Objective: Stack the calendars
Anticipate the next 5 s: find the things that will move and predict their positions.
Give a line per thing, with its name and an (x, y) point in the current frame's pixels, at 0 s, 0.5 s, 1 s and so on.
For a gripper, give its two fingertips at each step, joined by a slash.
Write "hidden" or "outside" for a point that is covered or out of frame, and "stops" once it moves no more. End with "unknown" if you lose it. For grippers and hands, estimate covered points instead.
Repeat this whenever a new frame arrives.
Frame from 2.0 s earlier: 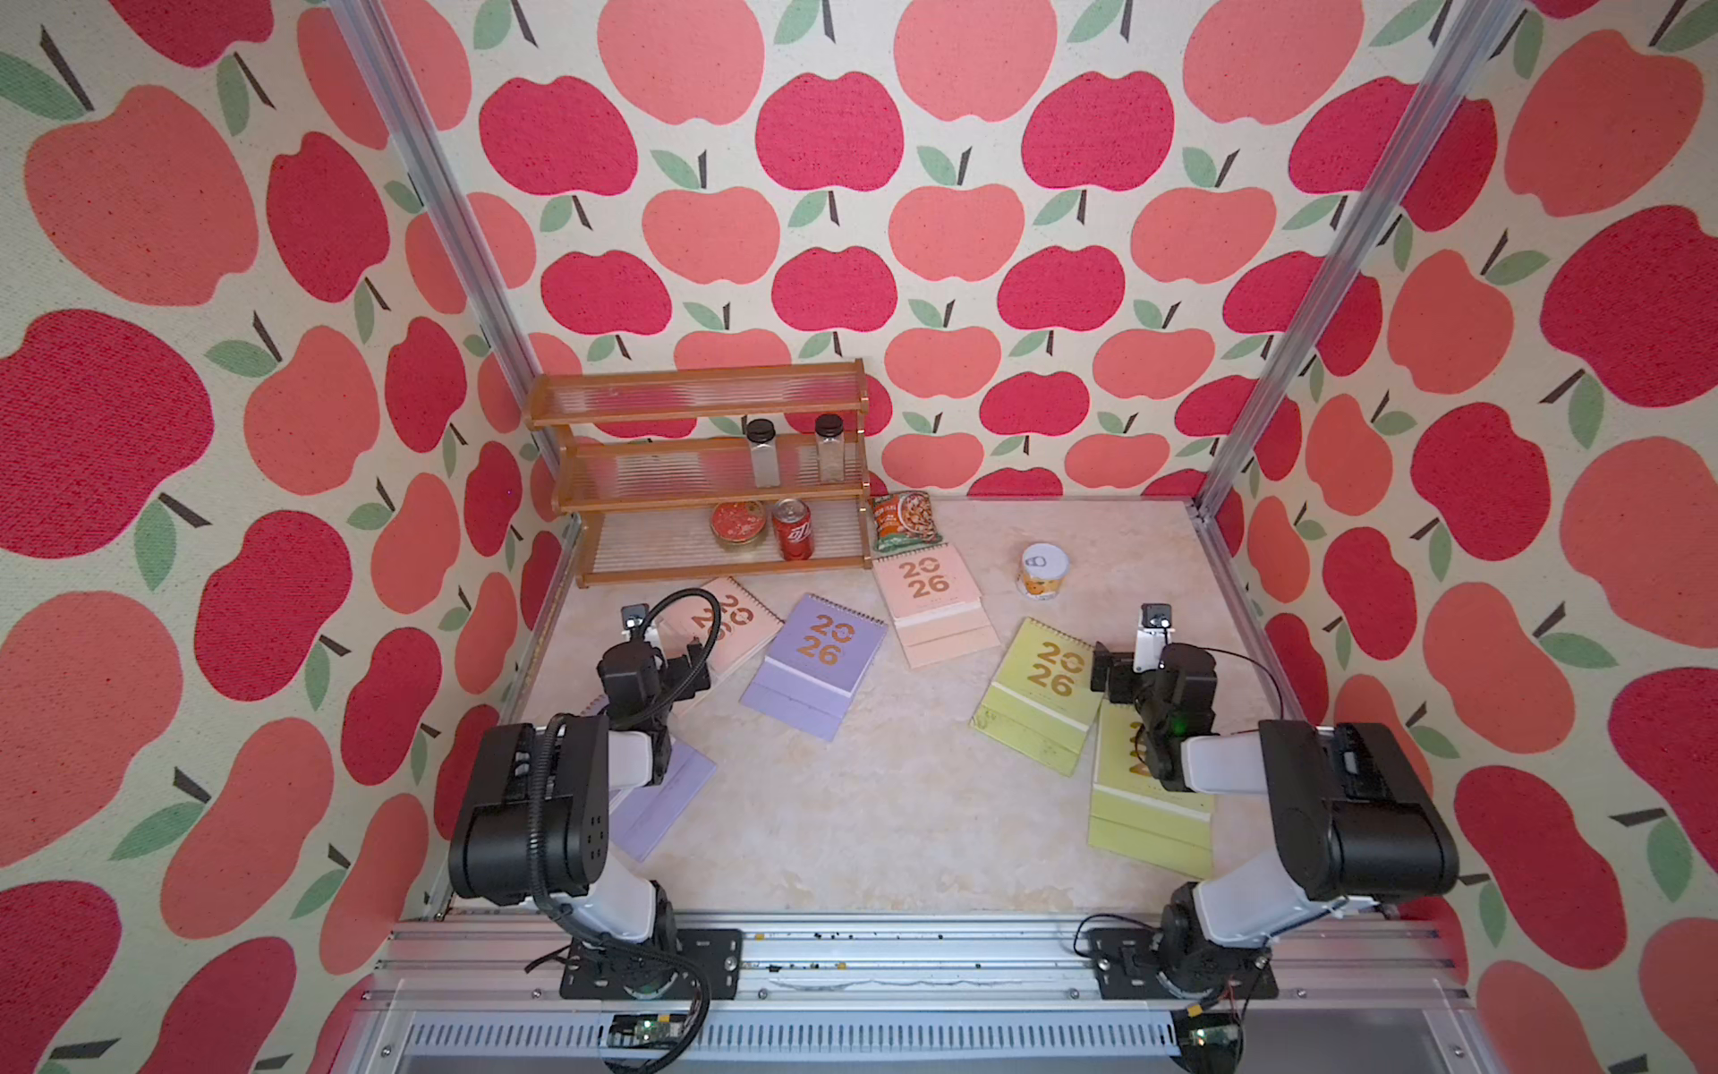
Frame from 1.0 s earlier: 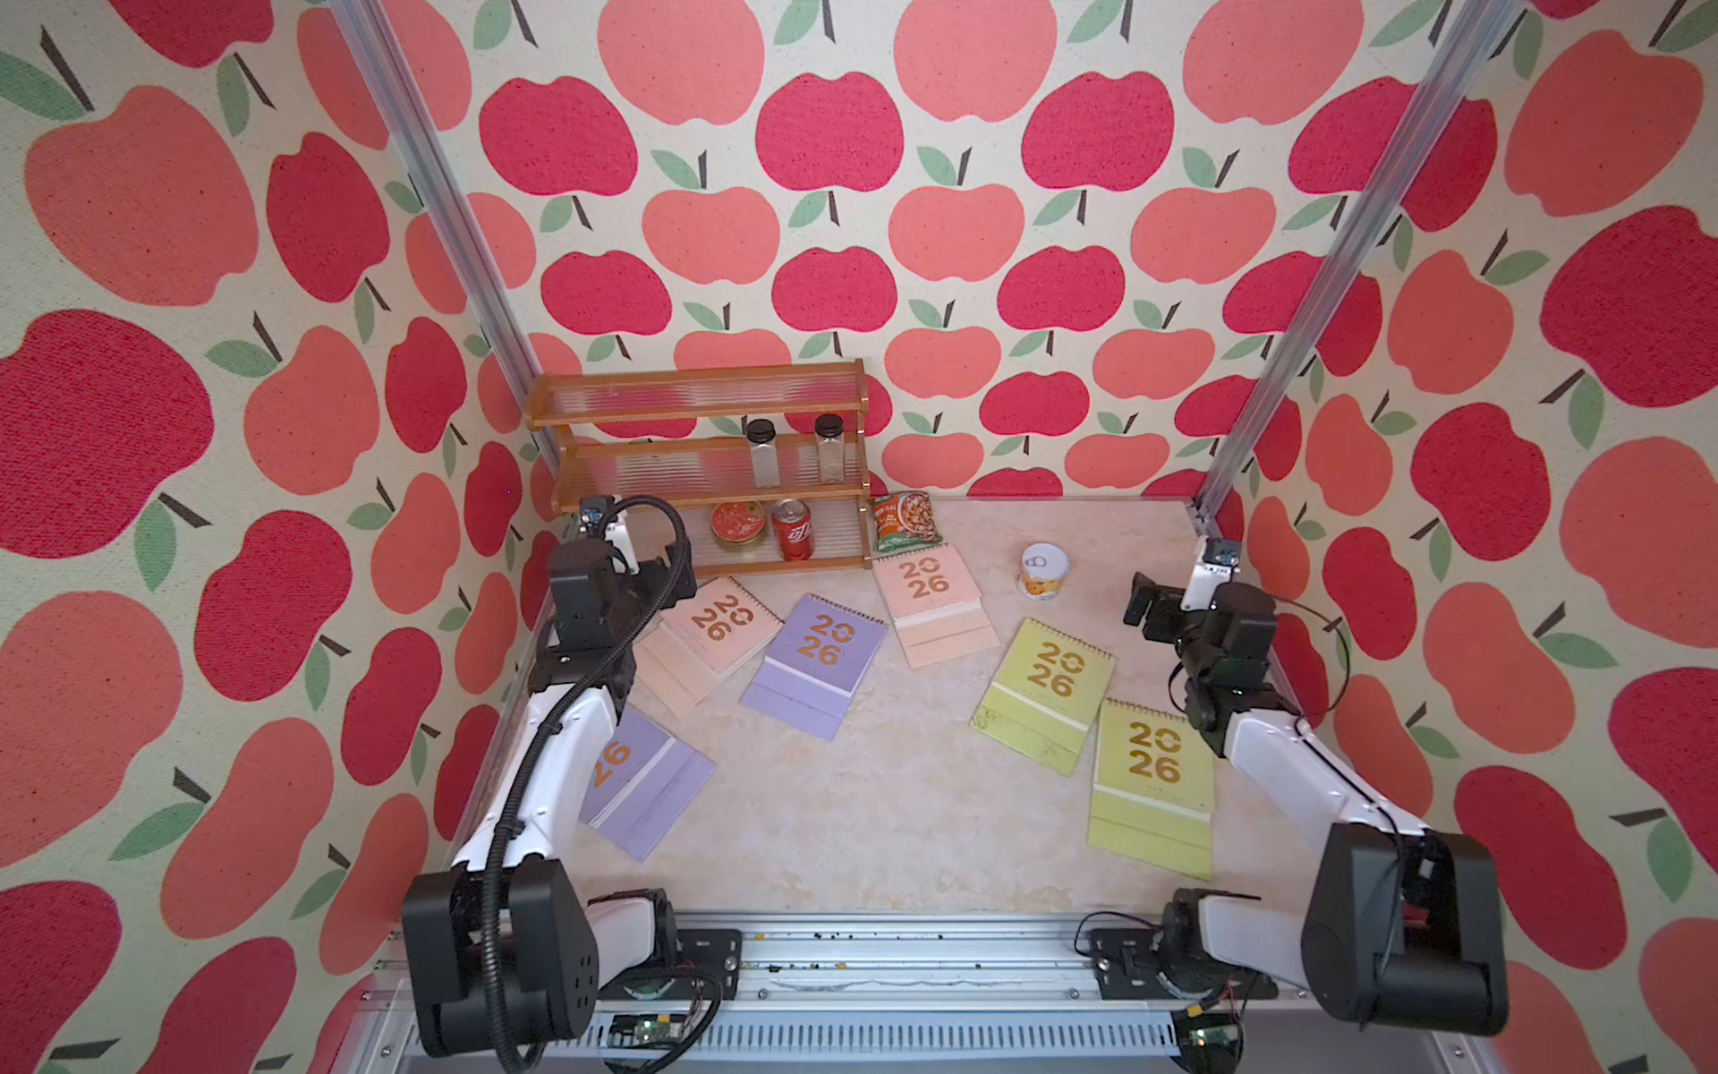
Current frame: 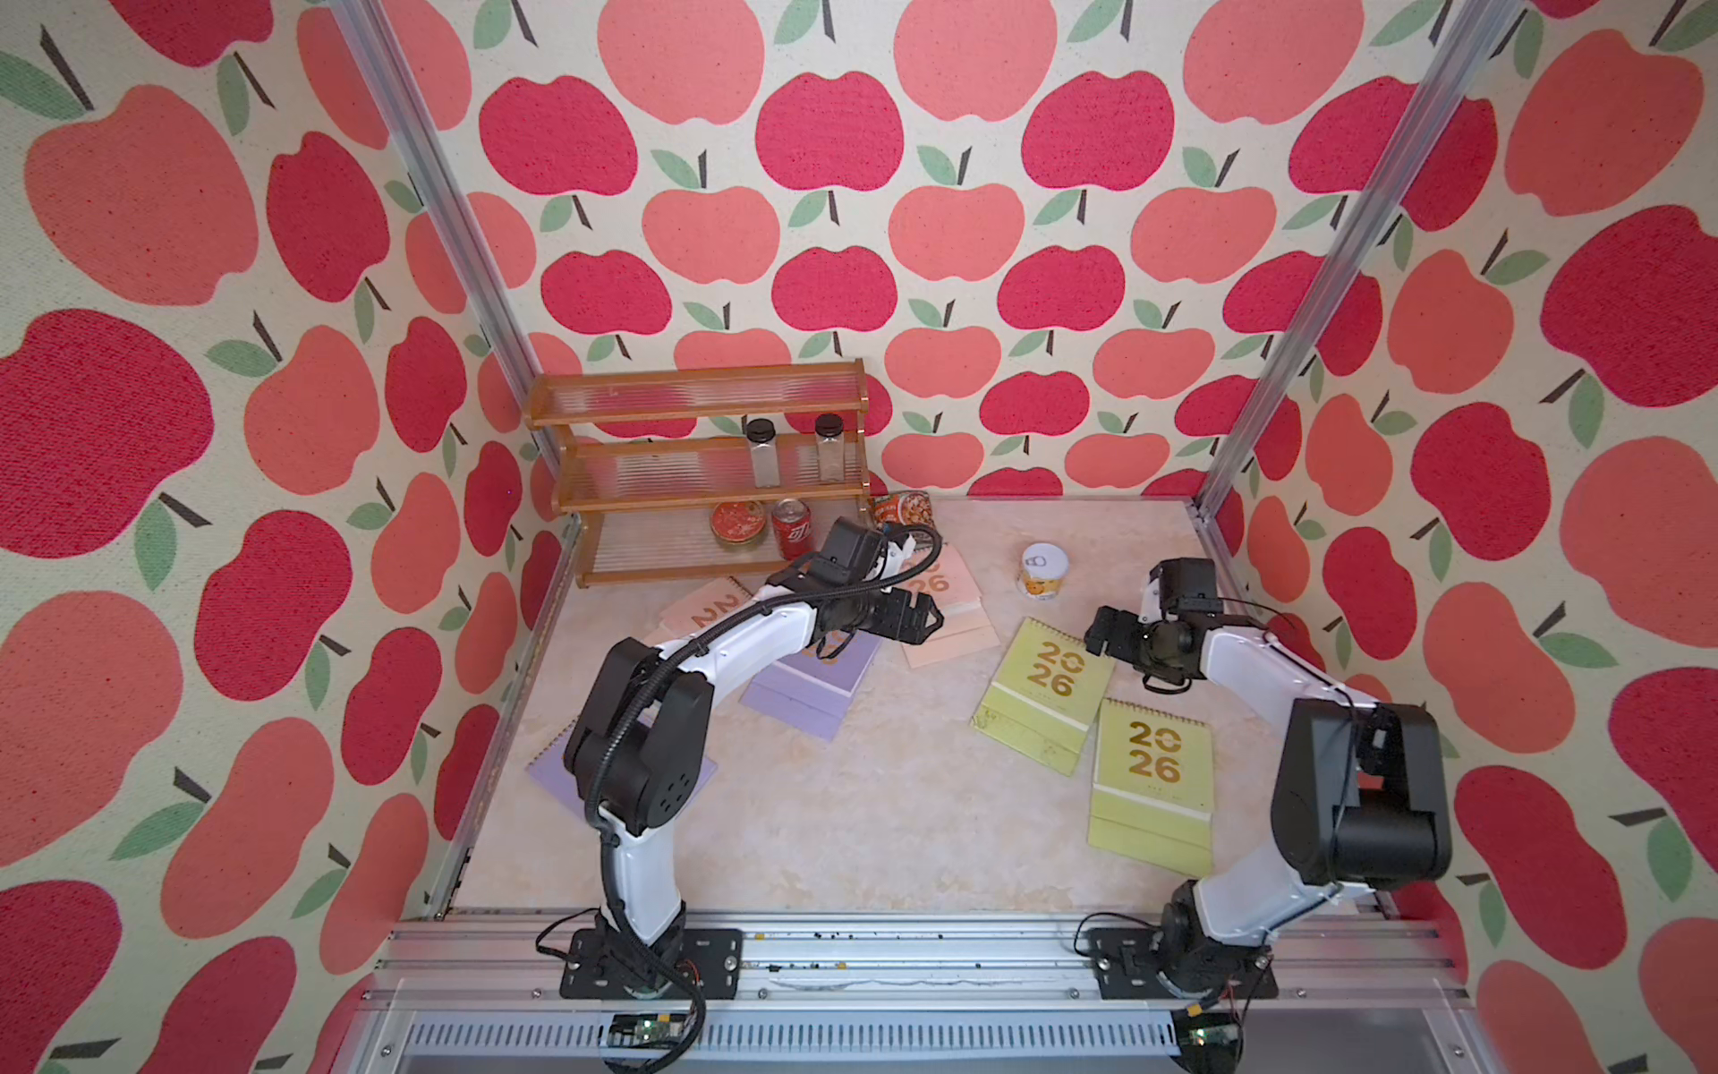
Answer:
green 2026 calendar: (1044, 693) (1044, 693) (1044, 693) (1044, 693) (1039, 693) (1033, 694) (1016, 697) (1007, 695) (992, 684) (969, 670) (945, 655)
robot's left gripper: (888, 607)/(939, 621) (928, 630)/(973, 641) (958, 661)/(1002, 672) (966, 663)/(1007, 673) (990, 659)/(1028, 668) (993, 666)/(1028, 672) (984, 668)/(1018, 669) (978, 667)/(997, 666) (983, 661)/(987, 660) (927, 612)/(931, 611) (917, 621)/(920, 621)
robot's right gripper: (1087, 637)/(1143, 659) (1078, 643)/(1130, 663) (1063, 653)/(1113, 674) (1060, 664)/(1110, 686) (1056, 656)/(1103, 678) (1051, 650)/(1093, 673) (1034, 650)/(1068, 673) (1031, 646)/(1063, 670) (1023, 641)/(1054, 663) (1012, 624)/(1035, 637) (972, 630)/(982, 632)

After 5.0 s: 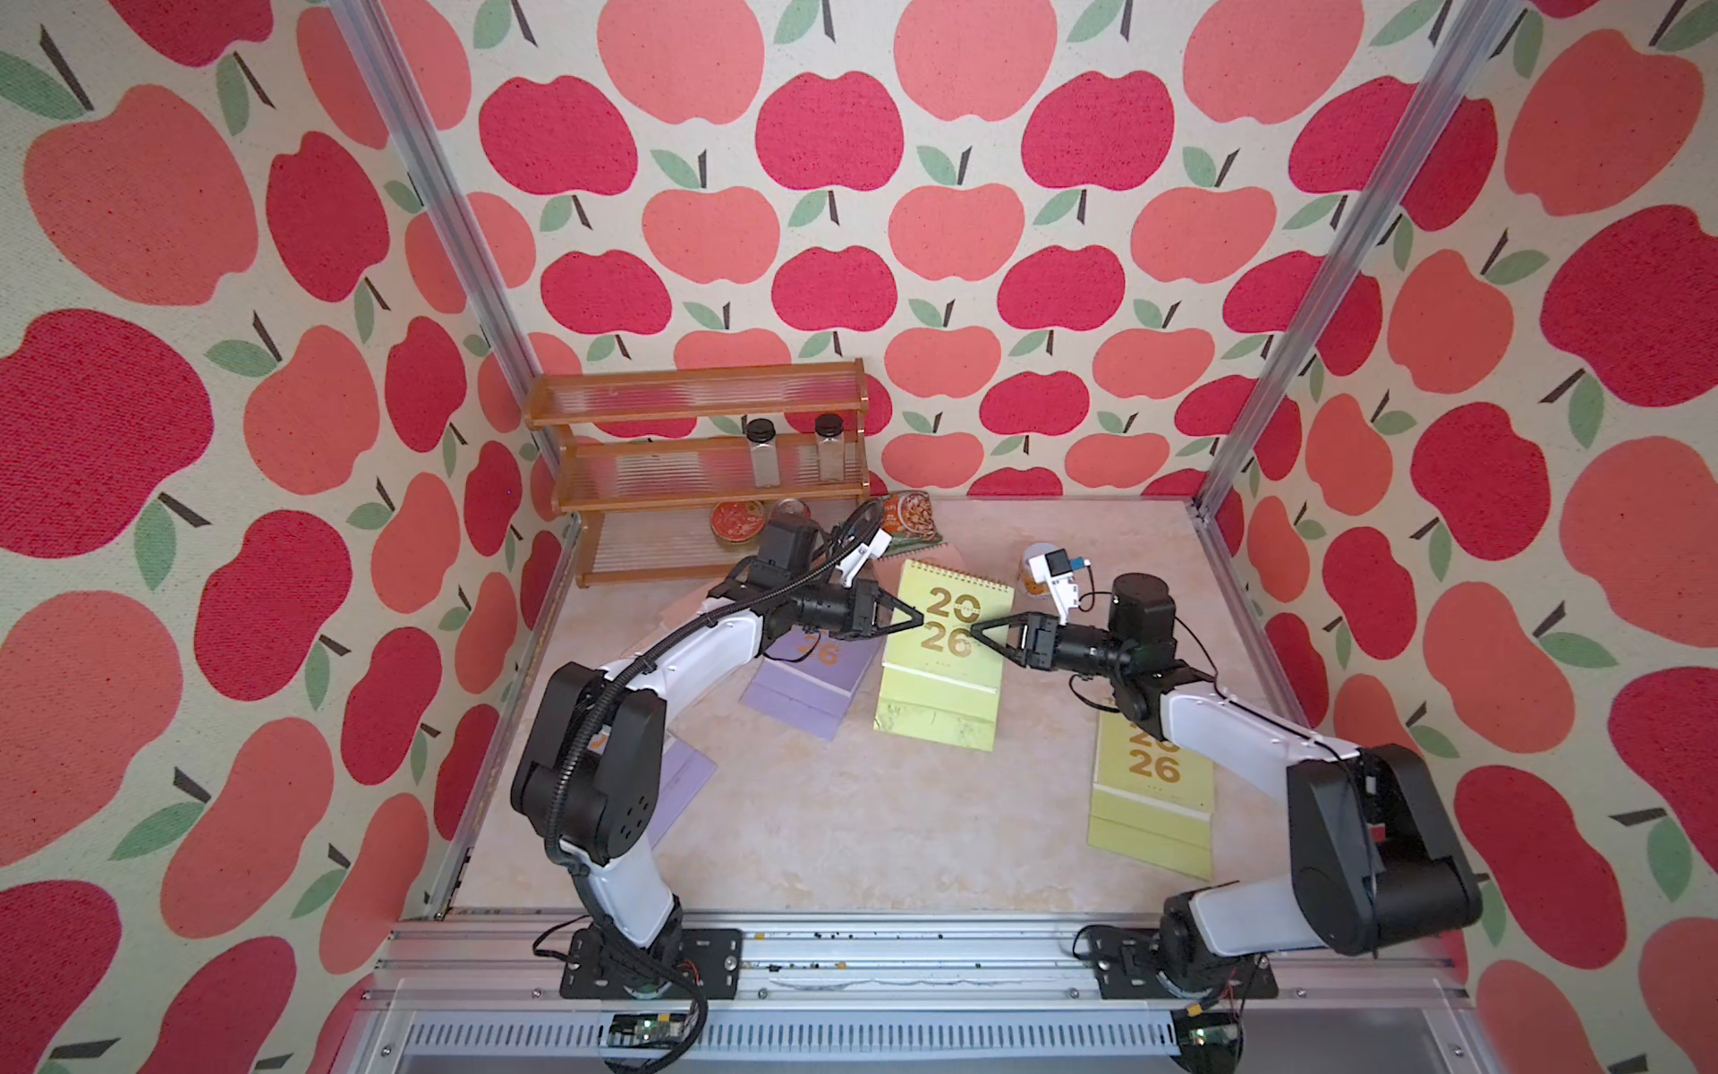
green 2026 calendar: (945, 655) (942, 671) (940, 687) (958, 760) (956, 776) stops
robot's left gripper: (917, 621)/(920, 621) (908, 617)/(911, 617) (854, 599)/(895, 605) (806, 585)/(861, 594) (802, 586)/(858, 594) (801, 588)/(857, 597) (800, 595)/(856, 603) (807, 605)/(862, 610) (855, 606)/(907, 607) (874, 621)/(925, 615) (889, 639)/(939, 630)
robot's right gripper: (972, 630)/(982, 632) (952, 637)/(953, 637) (950, 671)/(953, 672) (967, 743)/(970, 745) (965, 759)/(968, 762) (970, 763)/(983, 769) (982, 759)/(1013, 768) (984, 723)/(1022, 728) (988, 632)/(1033, 639) (978, 620)/(1020, 625) (971, 617)/(1009, 623)

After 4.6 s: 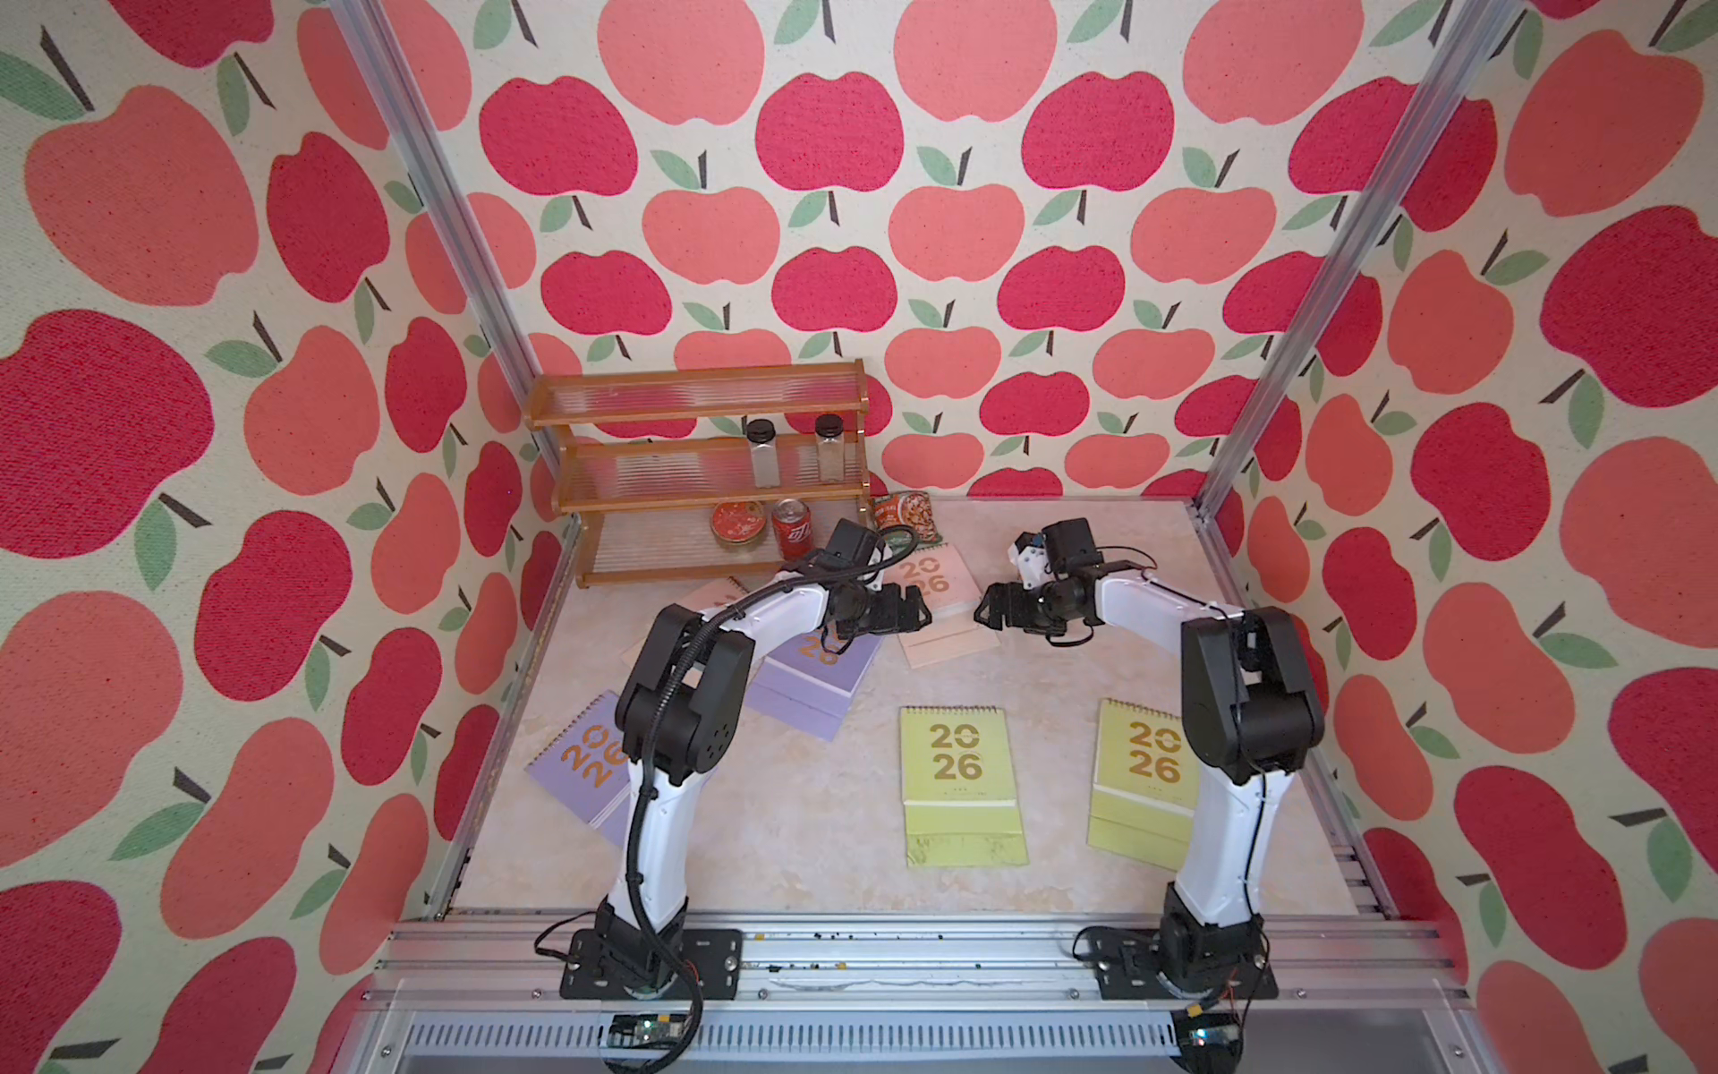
robot's right gripper: (976, 616)/(1017, 621) (971, 618)/(1008, 623) (958, 622)/(993, 626) (956, 639)/(991, 642) (965, 655)/(1001, 659) (971, 624)/(1006, 630) (966, 624)/(1000, 630) (957, 619)/(987, 626) (964, 615)/(985, 627) (962, 597)/(977, 608) (966, 608)/(969, 610)

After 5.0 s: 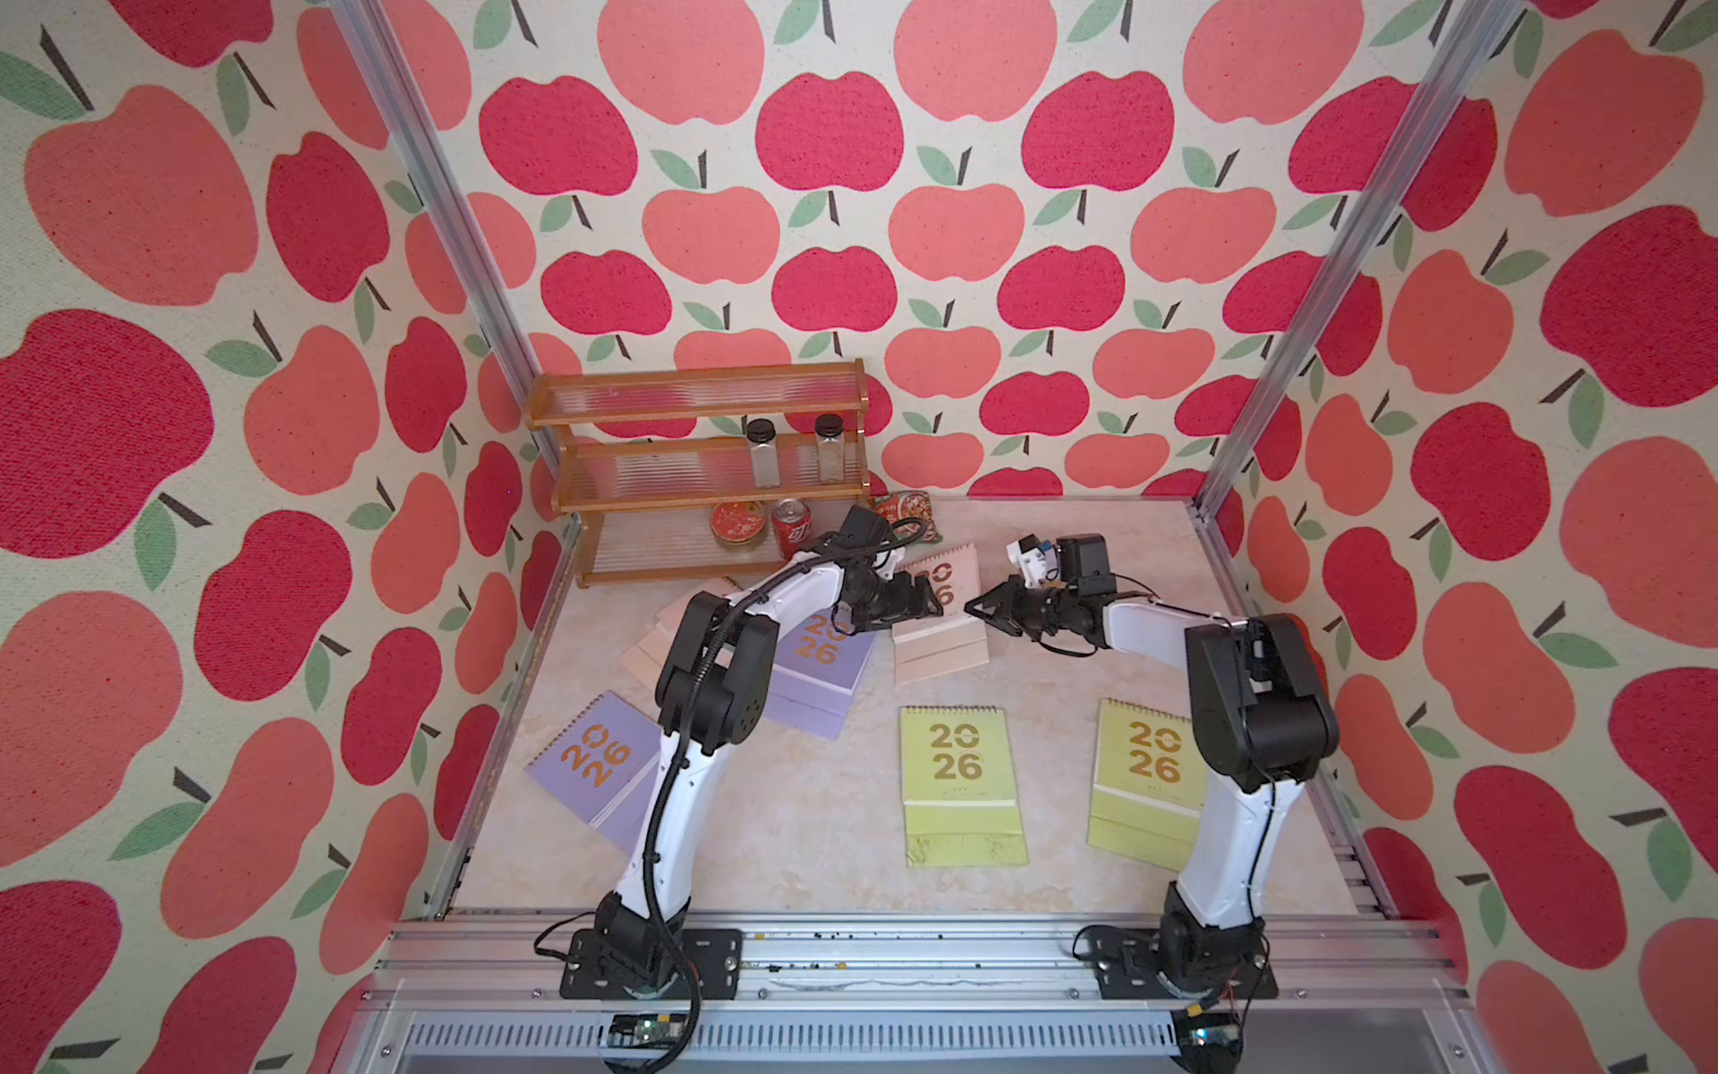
pink 2026 calendar: (937, 612) (961, 588) (964, 666) (956, 741) (961, 765) stops
robot's left gripper: (898, 625)/(942, 614) (880, 612)/(926, 603) (853, 577)/(904, 574) (845, 589)/(897, 588) (844, 596)/(895, 595) (844, 595)/(896, 594) (844, 595)/(896, 594) (844, 596)/(896, 594) (844, 596)/(896, 595) (842, 608)/(893, 607) (857, 687)/(909, 691)
robot's right gripper: (966, 608)/(969, 610) (989, 585)/(993, 587) (997, 659)/(1001, 662) (990, 732)/(993, 735) (996, 760)/(999, 763) (997, 763)/(1000, 766) (1000, 765)/(1006, 770) (1014, 774)/(1028, 782) stops

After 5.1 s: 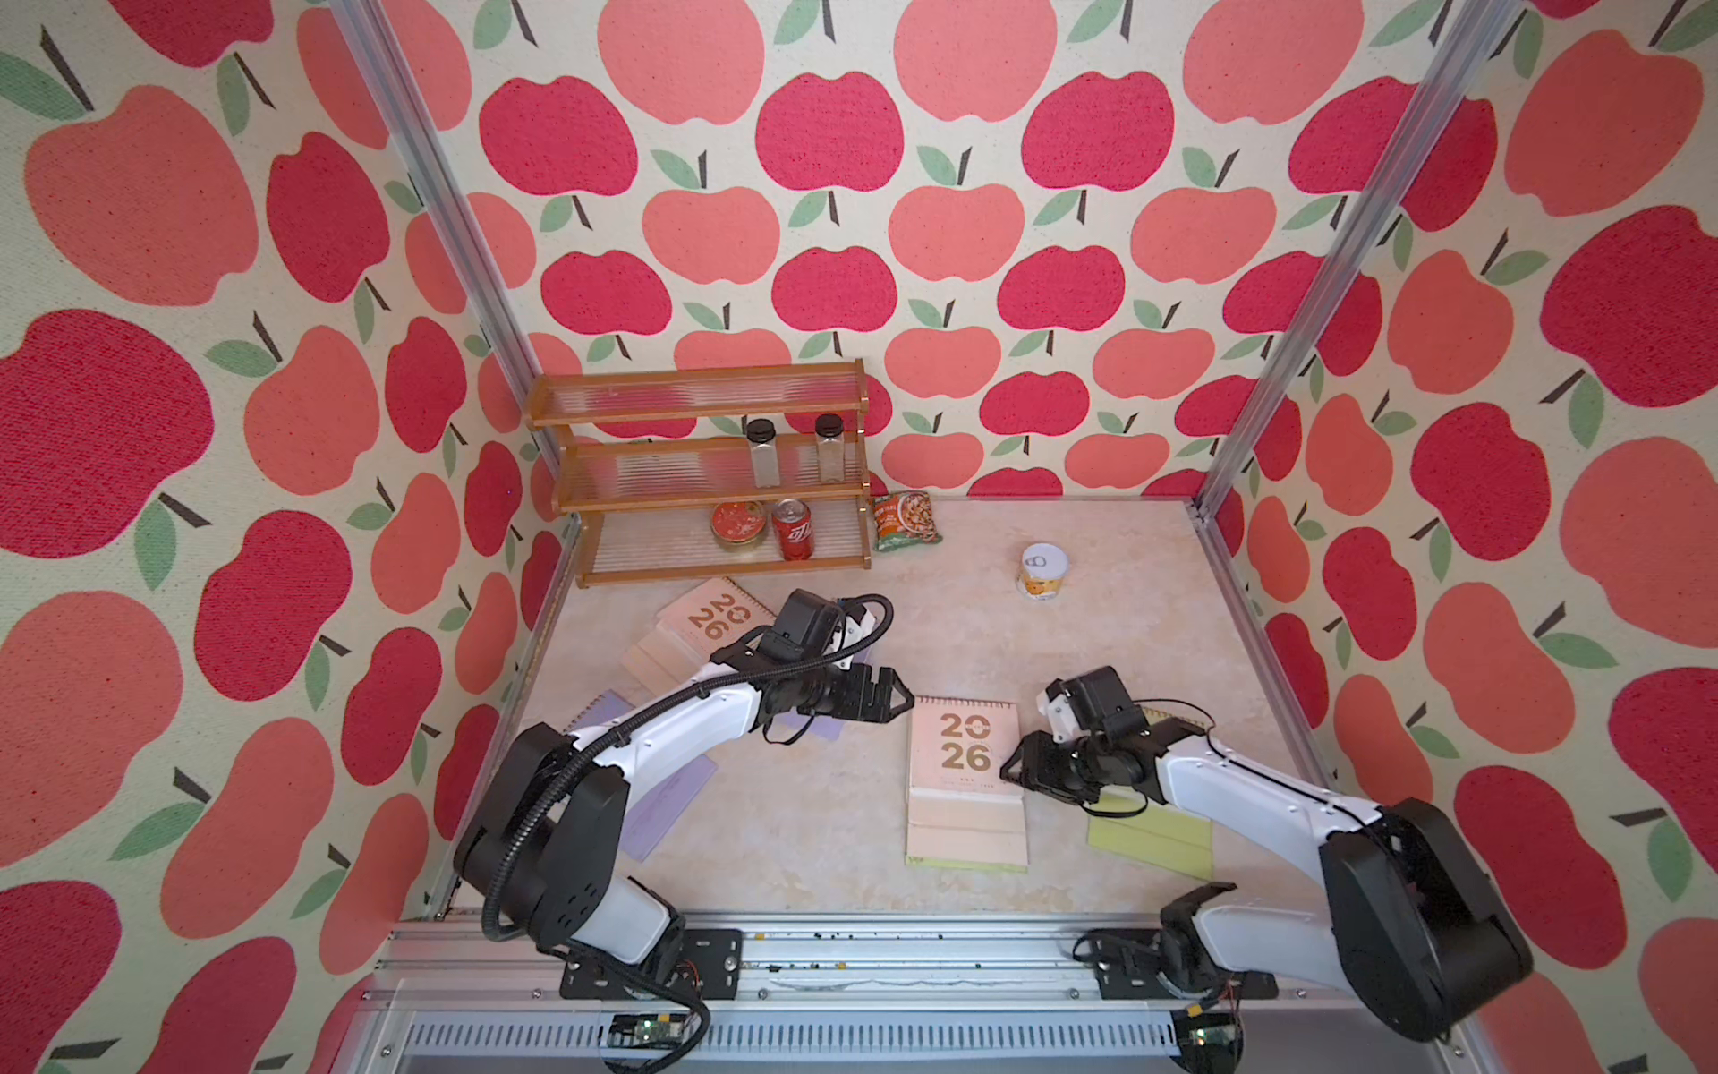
green 2026 calendar: (961, 784) (961, 784) (958, 781) (953, 776) (939, 761) stops
pink 2026 calendar: (966, 776) (964, 776) (957, 774) (951, 771) (939, 753) stops
robot's left gripper: (857, 698)/(910, 702) (874, 746)/(926, 751) (885, 763)/(937, 767) (889, 756)/(939, 758) (884, 729)/(932, 726) (847, 694)/(897, 689) (790, 626)/(842, 618) (768, 624)/(822, 613) (764, 632)/(817, 621) stops
robot's right gripper: (1002, 773)/(1027, 783) (991, 768)/(1016, 777) (984, 765)/(1005, 772) (979, 757)/(998, 763) (969, 737)/(988, 742) (955, 679)/(993, 680) (909, 649)/(953, 629) (879, 659)/(912, 638) (863, 684)/(893, 663) stops

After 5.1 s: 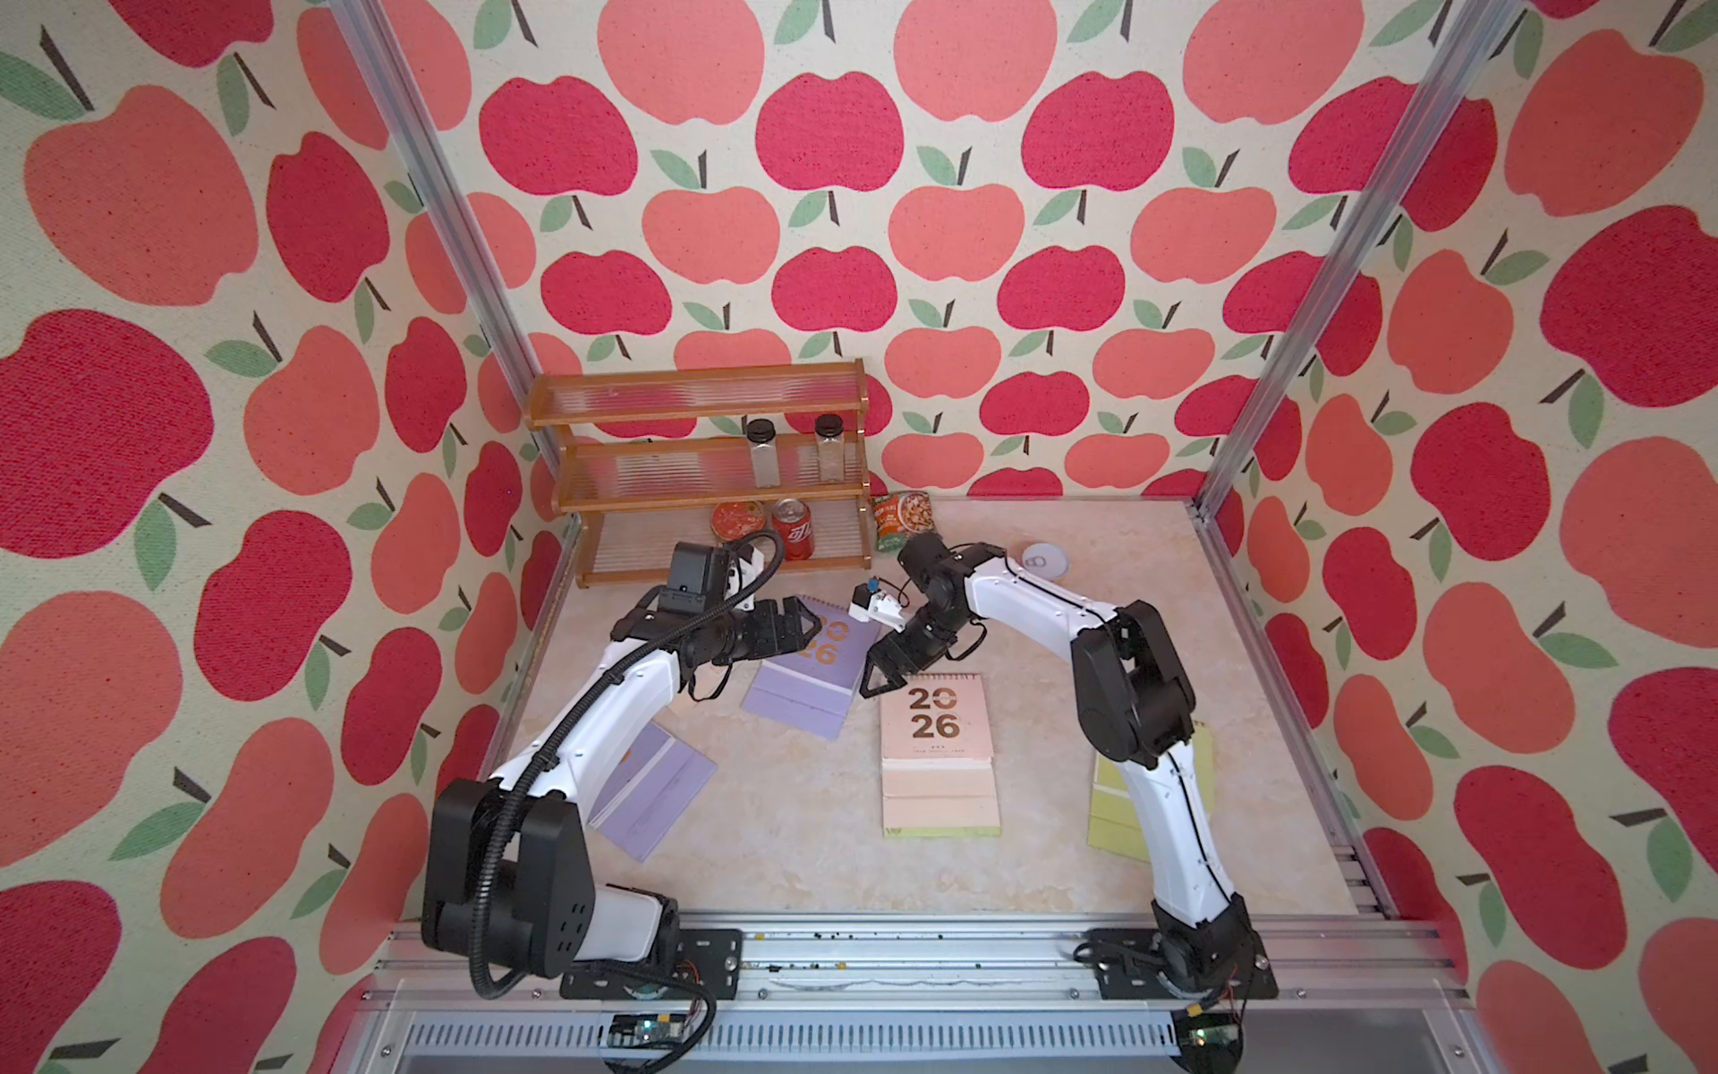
robot's left gripper: (763, 637)/(816, 625) (762, 637)/(816, 625) (762, 637)/(816, 625) (762, 637)/(816, 625) (765, 637)/(818, 626) (765, 637)/(818, 626) (765, 637)/(818, 626) (791, 611)/(844, 609) (853, 598)/(904, 606) (890, 596)/(939, 608) (965, 615)/(1013, 629)
robot's right gripper: (863, 694)/(892, 674) (865, 693)/(893, 672) (889, 679)/(926, 658) (894, 678)/(929, 659) (896, 696)/(932, 677) (894, 698)/(929, 678) (909, 687)/(951, 668) (1062, 676)/(1127, 692) (1162, 725)/(1224, 776) (1154, 755)/(1207, 812) (1125, 735)/(1170, 787)

